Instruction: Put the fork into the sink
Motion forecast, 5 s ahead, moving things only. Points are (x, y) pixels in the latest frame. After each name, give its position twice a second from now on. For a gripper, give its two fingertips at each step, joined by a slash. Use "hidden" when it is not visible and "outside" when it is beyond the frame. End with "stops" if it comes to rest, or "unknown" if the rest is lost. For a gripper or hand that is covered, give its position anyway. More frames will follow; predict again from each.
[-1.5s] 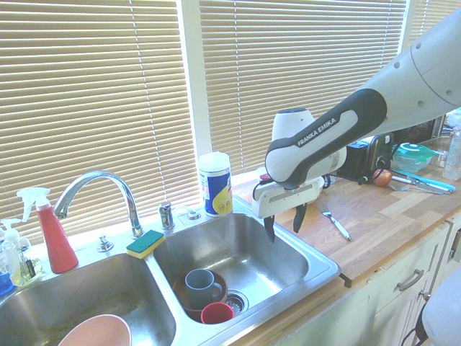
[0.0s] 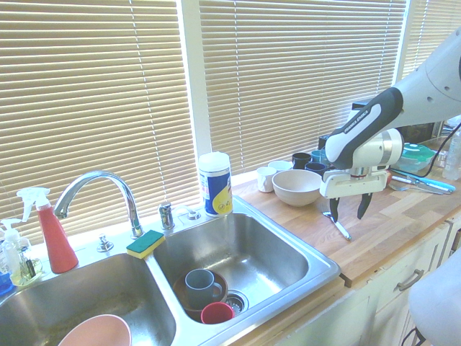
silver fork: (334, 221) (334, 221) (334, 221) (335, 221) (336, 222) (336, 207) (295, 204) (251, 225) (235, 258) (231, 272) (230, 279)
robot gripper: (336, 222)/(359, 219) (334, 226)/(354, 224) (332, 231)/(349, 228) (335, 231)/(347, 228) (340, 231)/(347, 228) (340, 215)/(346, 213) (301, 213)/(306, 211) (258, 234)/(264, 232) (239, 266)/(245, 263) (230, 279)/(239, 275) (223, 284)/(235, 281)

